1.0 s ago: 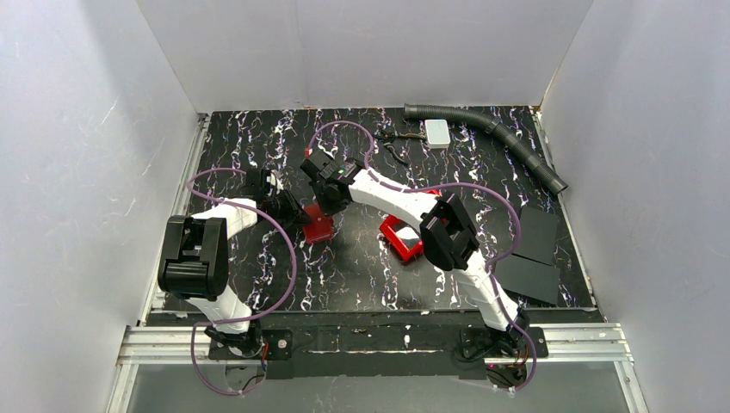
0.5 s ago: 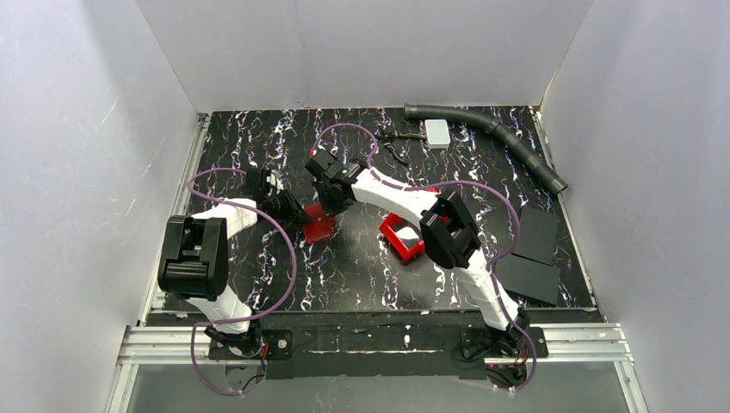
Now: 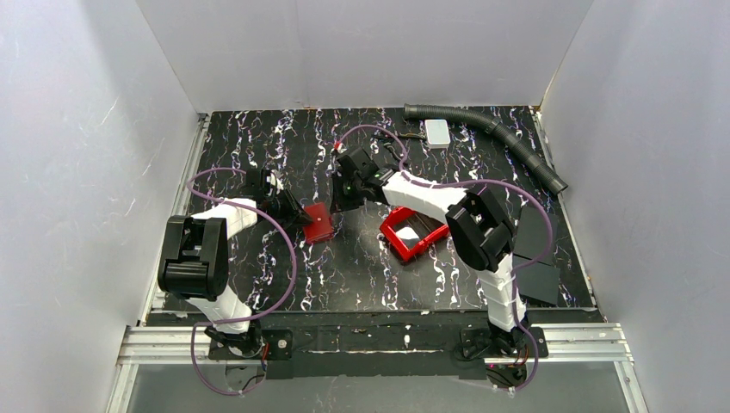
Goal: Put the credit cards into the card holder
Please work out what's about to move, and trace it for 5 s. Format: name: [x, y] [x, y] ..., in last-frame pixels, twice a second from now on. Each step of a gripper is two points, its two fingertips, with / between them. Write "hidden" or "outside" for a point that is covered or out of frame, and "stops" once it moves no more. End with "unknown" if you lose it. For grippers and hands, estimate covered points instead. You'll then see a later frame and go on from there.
robot's left gripper: [310, 222]/[312, 221] [310, 223]/[312, 221] [310, 223]/[312, 222] [310, 223]/[312, 222] [310, 223]/[312, 222] [310, 223]/[311, 222] [310, 223]/[311, 222] [310, 223]/[311, 222] [310, 223]/[311, 222] [314, 224]/[315, 223] [291, 195]/[296, 193]
robot's right gripper: [331, 210]/[331, 210] [320, 210]/[320, 210] [319, 219]/[319, 219] [321, 217]/[321, 217] [320, 217]/[320, 217] [319, 217]/[319, 217] [319, 219]/[319, 219] [318, 220]/[318, 220] [320, 223]/[320, 223] [320, 225]/[320, 225] [308, 215]/[326, 212]

